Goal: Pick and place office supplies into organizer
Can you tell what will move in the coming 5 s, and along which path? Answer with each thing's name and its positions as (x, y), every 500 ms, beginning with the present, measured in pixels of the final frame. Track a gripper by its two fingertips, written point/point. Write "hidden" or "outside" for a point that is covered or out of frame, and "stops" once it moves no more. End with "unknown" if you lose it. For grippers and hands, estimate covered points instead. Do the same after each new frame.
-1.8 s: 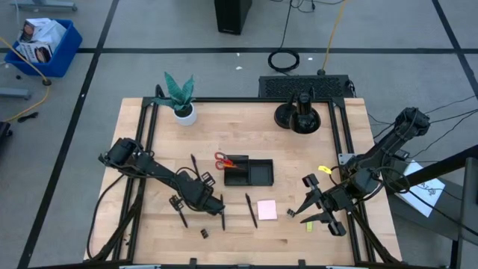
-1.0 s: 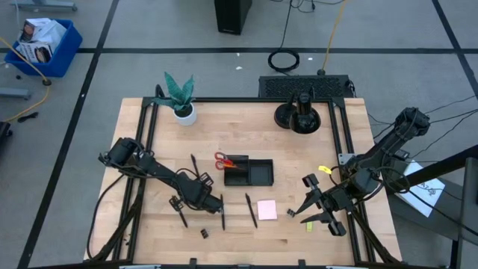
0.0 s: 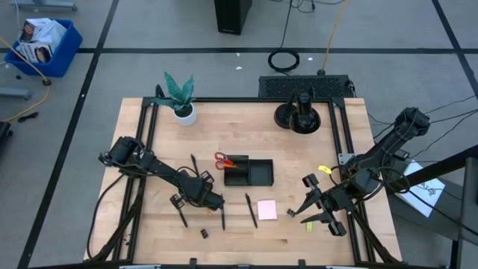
yellow pencil: (201, 200) (201, 200) (201, 200) (201, 200) (202, 200) (203, 201) (202, 202) hidden hidden (206, 193) (215, 187)
robot's left gripper: (189, 190)/(195, 185) (190, 190)/(196, 186) (192, 189)/(195, 187) (193, 188)/(194, 188) (193, 189)/(193, 188) (190, 190)/(191, 190) (189, 191)/(190, 190) (189, 187)/(190, 186) (193, 183)/(194, 182) (200, 178)/(201, 178) (213, 171)/(214, 171)

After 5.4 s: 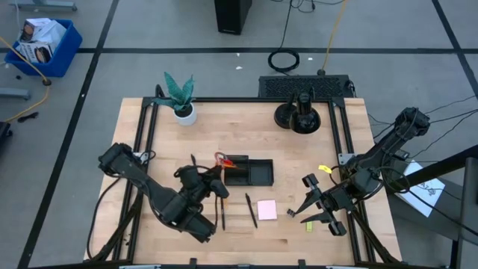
yellow pencil: (220, 180) (222, 160) (223, 148) (223, 143) (227, 146) (231, 140) (233, 138) (234, 140) (233, 140) (236, 142) (238, 143)
robot's left gripper: (219, 164)/(220, 164) (222, 145)/(223, 145) (222, 134)/(223, 135) (222, 131)/(223, 132) (226, 134)/(228, 134) (230, 130)/(232, 130) (234, 129)/(235, 130) (234, 132)/(236, 132) (234, 131)/(235, 132) (237, 134)/(239, 134) (239, 135)/(240, 135)
robot's right gripper: (301, 222)/(297, 214) (301, 222)/(297, 214) (301, 222)/(297, 214) (300, 222)/(296, 214) (299, 222)/(296, 214) (299, 222)/(295, 214) (297, 223)/(294, 215) (291, 216)/(289, 208) (292, 214)/(289, 207) stops

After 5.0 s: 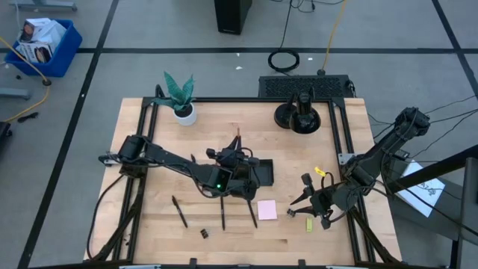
yellow pencil: (238, 143) (240, 145) (242, 147) (243, 150) (243, 153) (245, 156) (247, 160) stops
robot's left gripper: (239, 135)/(240, 135) (242, 137)/(243, 137) (244, 140)/(245, 140) (244, 144)/(246, 144) (246, 146)/(247, 146) (248, 149)/(249, 150) (249, 152)/(250, 153) (250, 153)/(251, 153) stops

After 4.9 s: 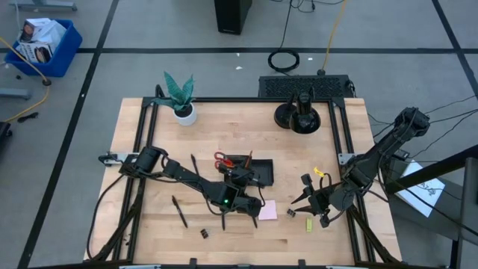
yellow pencil: (248, 163) (247, 163) (246, 163) (241, 158) stops
robot's left gripper: (250, 155)/(252, 156) (249, 155)/(253, 157) (249, 155)/(253, 157) (249, 155)/(253, 157) (250, 155)/(255, 157) (257, 164)/(261, 167) (251, 196)/(255, 201) (221, 180)/(225, 185) (202, 159)/(206, 163) (176, 145)/(180, 148) (168, 149)/(172, 151)
robot's right gripper: (294, 210)/(292, 204) (294, 210)/(292, 204) (294, 210)/(292, 204) (294, 210)/(292, 204) (294, 210)/(292, 204) (294, 210)/(292, 204) (296, 209)/(294, 203) (304, 203)/(301, 196) (303, 197)/(301, 190) (304, 195)/(302, 188) (301, 183)/(300, 176)

